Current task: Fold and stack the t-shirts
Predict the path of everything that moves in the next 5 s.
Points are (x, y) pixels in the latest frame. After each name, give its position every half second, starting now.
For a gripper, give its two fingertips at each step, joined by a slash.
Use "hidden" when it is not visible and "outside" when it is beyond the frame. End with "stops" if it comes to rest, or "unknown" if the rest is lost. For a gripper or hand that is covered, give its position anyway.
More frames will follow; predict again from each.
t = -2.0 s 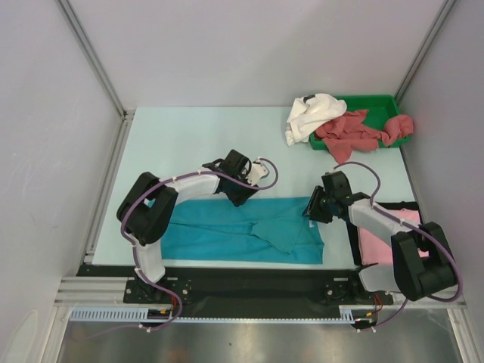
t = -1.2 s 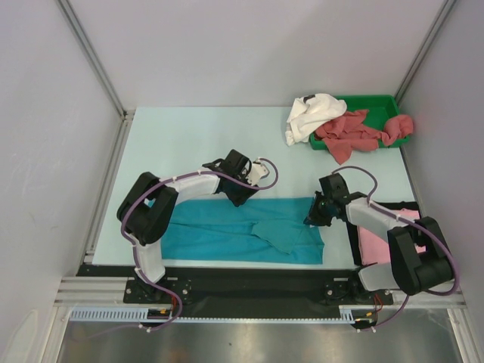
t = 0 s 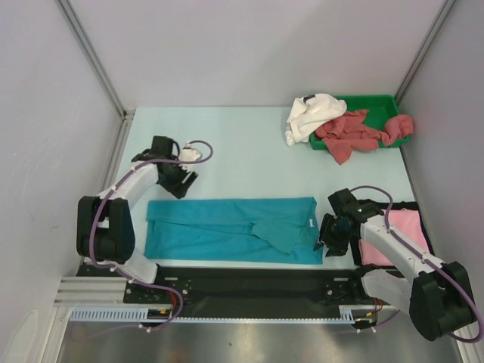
teal t-shirt: (235, 231) (234, 231) (229, 228) (230, 217) (242, 209) (249, 208) (251, 206) (251, 206) (250, 202) (249, 196) (250, 193)
robot's left gripper: (172, 184)/(185, 195) (160, 196)/(167, 201) (168, 205)/(168, 205) (185, 222)/(185, 222) (208, 248)/(208, 250) (219, 251)/(220, 259) (201, 236)/(203, 249) (200, 232)/(195, 252) (207, 235)/(202, 255) (210, 234)/(206, 253) (220, 245)/(212, 264)
robot's right gripper: (315, 249)/(326, 254) (314, 256)/(315, 256) (310, 238)/(310, 238) (293, 184)/(293, 184) (279, 150)/(279, 150) (283, 142)/(289, 142) (291, 127)/(300, 127) (285, 164)/(294, 167) (282, 146)/(285, 150) (274, 130)/(276, 132) (281, 138)/(291, 148)

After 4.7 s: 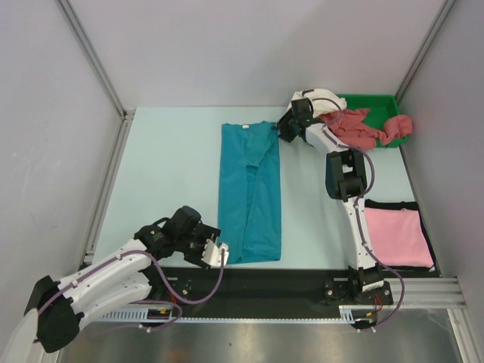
teal t-shirt: (250, 193) (250, 193) (250, 193) (250, 193) (250, 182) (250, 170) (251, 168) stops
robot's left gripper: (213, 235)/(208, 255) (223, 249)/(214, 265) (226, 255)/(219, 265) (224, 262)/(223, 262) (225, 231)/(225, 231) (230, 183)/(230, 183) (231, 178)/(231, 178) (228, 164)/(230, 170) (225, 154)/(229, 162) (227, 166)/(230, 172) (229, 158)/(233, 167)
robot's right gripper: (273, 129)/(279, 136) (288, 152)/(299, 160) (276, 246)/(290, 250) (275, 254)/(276, 254) (272, 224)/(272, 224) (272, 181)/(272, 181) (275, 179)/(275, 179) (287, 163)/(296, 168) (270, 176)/(275, 179) (272, 173)/(277, 176) (281, 181)/(291, 185)

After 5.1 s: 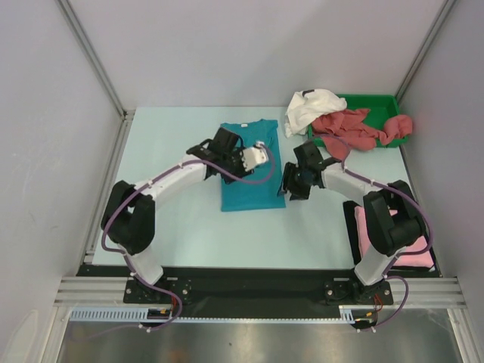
teal t-shirt: (252, 166) (252, 166) (252, 168) (255, 181) (256, 215) (258, 209) (260, 200) (259, 199) (259, 199) (259, 199) (284, 211)
robot's left gripper: (235, 169)/(239, 179) (227, 205)/(227, 217) (228, 207)/(228, 207) (227, 213)/(227, 213) (217, 238)/(217, 238) (231, 189)/(231, 189) (234, 177)/(234, 177) (226, 158)/(233, 165) (226, 176)/(233, 181) (226, 174)/(236, 181) (212, 152)/(228, 168)
robot's right gripper: (279, 194)/(290, 198) (279, 208)/(291, 212) (280, 207)/(281, 207) (285, 225)/(285, 225) (288, 257)/(288, 257) (295, 200)/(295, 200) (294, 181)/(294, 181) (302, 162)/(313, 167) (285, 189)/(303, 195) (286, 195)/(286, 195) (312, 206)/(312, 206)

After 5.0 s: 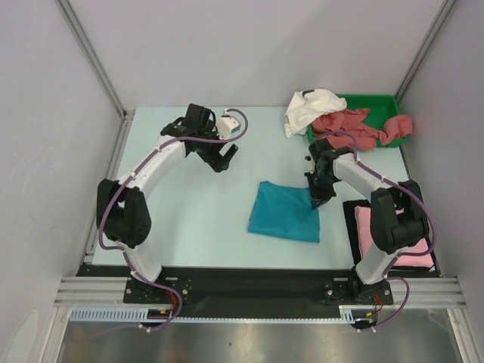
teal t-shirt: (286, 213) (315, 216) (345, 230) (376, 225) (385, 226) (385, 231) (392, 230) stops
robot's left gripper: (212, 151)/(227, 168) (207, 139)/(223, 156) (202, 131)/(219, 148) (202, 130)/(219, 147) (201, 129)/(217, 146) (200, 126)/(217, 143) (199, 127)/(216, 143) (196, 127)/(213, 143) (193, 128)/(210, 144) (159, 131)/(181, 141) (148, 170)/(173, 177)
robot's right gripper: (315, 207)/(315, 207) (338, 198)/(338, 198) (366, 211)/(366, 211) (395, 202)/(395, 202) (411, 211)/(411, 211) (418, 221)/(418, 221) (424, 218)/(424, 218) (426, 216)/(443, 205) (420, 206)/(441, 200) (388, 160)/(419, 165) (332, 178)/(359, 179)

